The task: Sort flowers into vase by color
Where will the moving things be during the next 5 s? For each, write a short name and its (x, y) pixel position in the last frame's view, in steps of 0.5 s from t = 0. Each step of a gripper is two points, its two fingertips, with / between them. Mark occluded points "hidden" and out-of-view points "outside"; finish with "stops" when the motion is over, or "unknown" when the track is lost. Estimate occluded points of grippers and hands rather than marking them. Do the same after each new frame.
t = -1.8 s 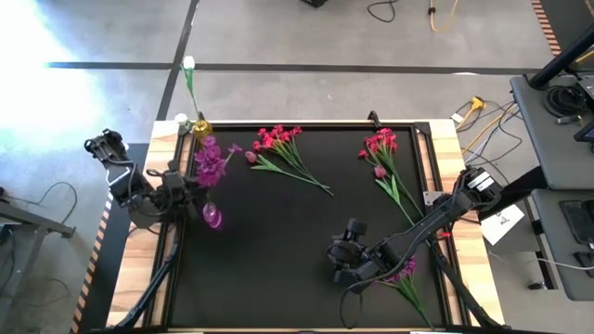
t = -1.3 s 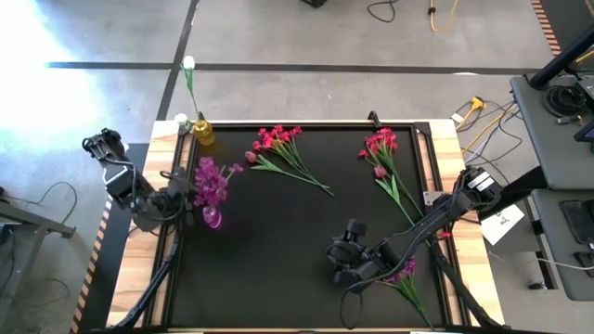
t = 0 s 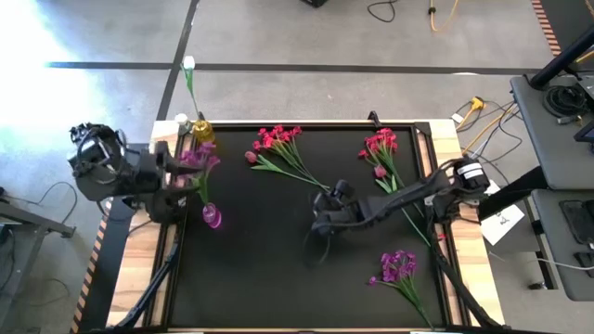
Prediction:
purple flower bunch: (402, 281) (402, 281) (402, 281) (402, 281) (353, 261) (304, 240) (261, 212) (255, 224) (249, 236) (238, 230) (222, 212)
left gripper: (203, 168)/(200, 189) (224, 185)/(221, 205) (245, 202)/(242, 220) (265, 219)/(264, 236) (239, 225)/(238, 242) (213, 231)/(212, 249) (199, 234)/(200, 254) (220, 235)/(221, 253) (242, 235)/(241, 253) (237, 229)/(236, 242) (214, 218)/(215, 223)
right gripper: (316, 208)/(316, 233) (342, 233)/(348, 255) (369, 259)/(379, 277) (396, 284)/(410, 299) (353, 262)/(361, 273) (309, 240)/(312, 247) (264, 213)/(264, 218) (258, 224)/(258, 228) (252, 234)/(252, 239) (263, 239)/(262, 251) (285, 239)/(284, 265)

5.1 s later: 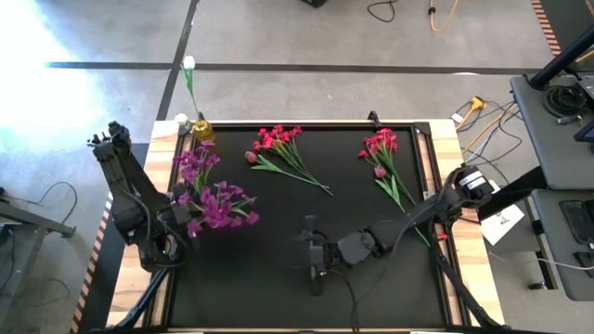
purple flower bunch: (219, 208) (210, 189) (208, 185) (216, 194) (225, 198) (228, 197) stops
purple glass vase: (212, 215) (217, 217) (225, 219) (229, 221) stops
red flower bunch: (288, 153) (288, 153) (288, 153) (288, 153) (288, 153) (287, 155) (291, 166) (315, 188) (312, 185) (302, 166) (291, 147)
pink tulip: (278, 169) (278, 169) (278, 169) (278, 169) (278, 169) (278, 170) (284, 181) (297, 198) stops
left gripper: (210, 215)/(211, 220) (207, 205)/(209, 210) (207, 205)/(208, 209) (209, 209)/(210, 215) (207, 215)/(208, 227) (204, 215)/(206, 233) (201, 187)/(205, 204) (205, 191)/(207, 211) (222, 220)/(224, 242) (228, 185)/(229, 207) (235, 151)/(235, 171)
right gripper: (290, 239)/(288, 267) (289, 241)/(288, 269) (289, 242)/(288, 269) (293, 231)/(292, 257) (304, 202)/(301, 224) (315, 178)/(309, 192) (320, 192)/(318, 197) (342, 212)/(337, 219) (331, 193)/(322, 209) (318, 173)/(312, 184) (304, 154)/(303, 160)

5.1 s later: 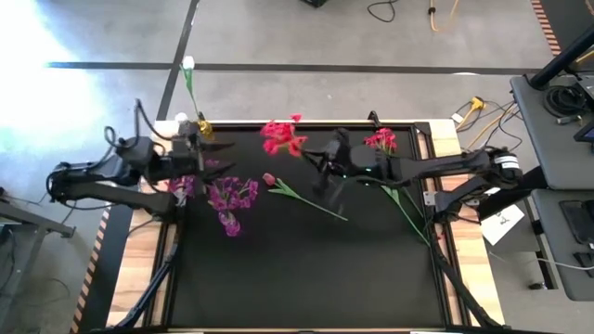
red flower bunch: (289, 143) (294, 155) (279, 161) (273, 155) (183, 73) (163, 52) (180, 51) (187, 54) (187, 65) (187, 77) (191, 84)
yellow glass vase: (203, 133) (203, 133) (203, 133) hidden (203, 133) (203, 133) (203, 133) (203, 133) (204, 133) (210, 134) (218, 136)
white tulip: (191, 86) (191, 86) (191, 86) (191, 86) hidden (191, 86) hidden (191, 86) (192, 87) (203, 89) (219, 90)
left gripper: (236, 144)/(236, 164) (269, 161)/(267, 184) (281, 164)/(279, 173) (269, 157)/(267, 162) (198, 93)/(201, 96) (178, 78)/(183, 80) (184, 75)/(189, 76) (188, 77)/(192, 78) (191, 85)/(195, 86) (195, 95)/(199, 96) (196, 102)/(203, 105)
right gripper: (302, 150)/(301, 155) (299, 164)/(298, 169) (282, 167)/(281, 172) (289, 142)/(280, 168) (286, 141)/(282, 164) (285, 146)/(281, 166) (286, 154)/(284, 175) (289, 159)/(288, 181) (291, 162)/(289, 181) (294, 164)/(291, 181) (296, 165)/(292, 183)

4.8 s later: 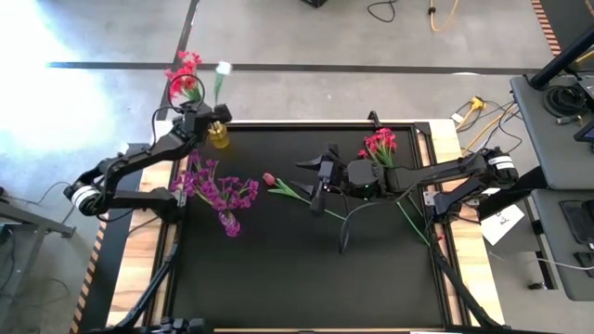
purple flower bunch: (199, 180) (199, 180) (199, 180) (199, 180) (199, 181) (199, 183) (199, 185) (196, 188) (184, 211) (184, 207) (184, 203)
purple flower bunch: (228, 196) (228, 196) (228, 196) (228, 196) (228, 196) (228, 197) (227, 198) (226, 197) (215, 198) stops
red flower bunch: (187, 84) (198, 83) (181, 86) (151, 129) (158, 185) (158, 185) (158, 185) (158, 185) (160, 186) stops
yellow glass vase: (218, 135) (217, 136) (211, 137) (202, 139) hidden hidden hidden (210, 133) (208, 134) (213, 130) (218, 130)
left gripper: (197, 101)/(201, 103) (196, 104)/(205, 109) (192, 105)/(208, 113) (195, 111)/(216, 121) (206, 121)/(225, 132) (206, 123)/(224, 135) (205, 124)/(224, 137) (203, 129)/(220, 137) (206, 142)/(226, 147) (210, 138)/(229, 145) (214, 139)/(233, 143)
right gripper: (294, 164)/(291, 182) (298, 167)/(295, 184) (303, 169)/(299, 185) (305, 170)/(302, 186) (305, 171)/(301, 187) (305, 171)/(301, 187) (305, 172)/(301, 187) (301, 157)/(294, 175) (296, 147)/(290, 167) (292, 149)/(287, 170) (284, 143)/(284, 165)

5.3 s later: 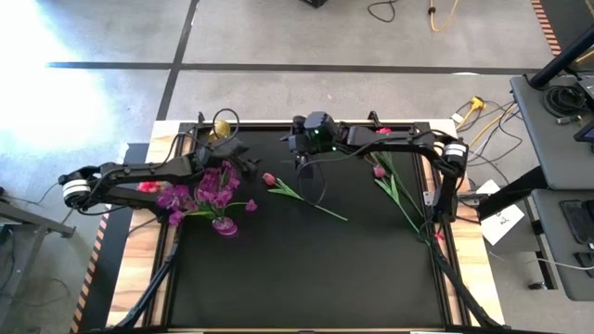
red flower bunch: (165, 186) (170, 185) (174, 185) (176, 185) (175, 185) (177, 184) (179, 184) (180, 183) (184, 183) (186, 182) (190, 180)
yellow glass vase: (220, 131) (226, 132) (232, 132) (234, 133) (235, 133) (243, 137) (245, 139) (244, 139) (243, 139) (254, 138) (281, 145)
white tulip: hidden hidden hidden hidden hidden (241, 176) (260, 186) (260, 186) (260, 186) (261, 186) (266, 194)
white tulip: hidden hidden hidden hidden hidden hidden hidden (198, 168) (198, 168) (204, 169) (223, 171)
left gripper: (216, 139)/(235, 142) (222, 140)/(239, 142) (228, 140)/(244, 142) (230, 139)/(245, 142) (229, 138)/(244, 142) (236, 137)/(251, 143) (239, 135)/(253, 141) (237, 139)/(252, 142) (237, 140)/(251, 143) (247, 144)/(261, 148) (270, 156)/(283, 160)
right gripper: (279, 139)/(282, 162) (287, 146)/(289, 167) (294, 152)/(296, 172) (299, 156)/(301, 175) (302, 158)/(304, 177) (298, 161)/(301, 180) (299, 162)/(306, 179) (304, 163)/(316, 177) (309, 165)/(324, 177) (309, 165)/(324, 177) (317, 167)/(333, 176)

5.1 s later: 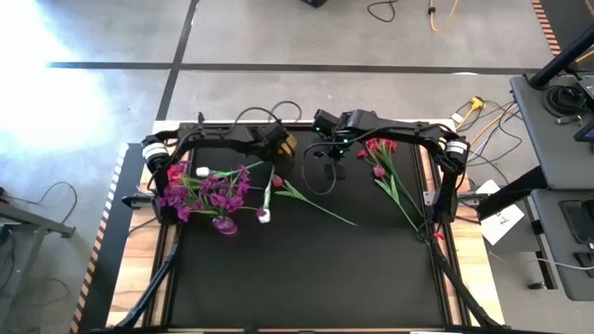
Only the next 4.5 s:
pink tulip: (305, 199) (309, 202) (315, 212) stops
yellow glass vase: (285, 146) (312, 174) (323, 191) (326, 195) (322, 189) (310, 178) (295, 162) (298, 160) stops
white tulip: (267, 195) (272, 204) (275, 211) (276, 212) (270, 205) (254, 185) (240, 149) (252, 136) (266, 124) (278, 121)
white tulip: (226, 172) (232, 173) (236, 173) stops
left gripper: (274, 158)/(286, 162) (281, 187)/(293, 186) (260, 182)/(273, 181) (242, 174)/(257, 175) (238, 171)/(254, 173) (230, 173)/(246, 174) (208, 168)/(222, 165) (214, 176)/(229, 170) (222, 184)/(237, 177) (217, 187)/(235, 181)
right gripper: (318, 167)/(335, 176) (321, 170)/(339, 181) (316, 183)/(333, 196) (318, 188)/(331, 200) (316, 183)/(326, 196) (309, 172)/(314, 186) (297, 156)/(299, 172) (301, 154)/(300, 170) (306, 153)/(302, 169) (306, 153)/(301, 171)

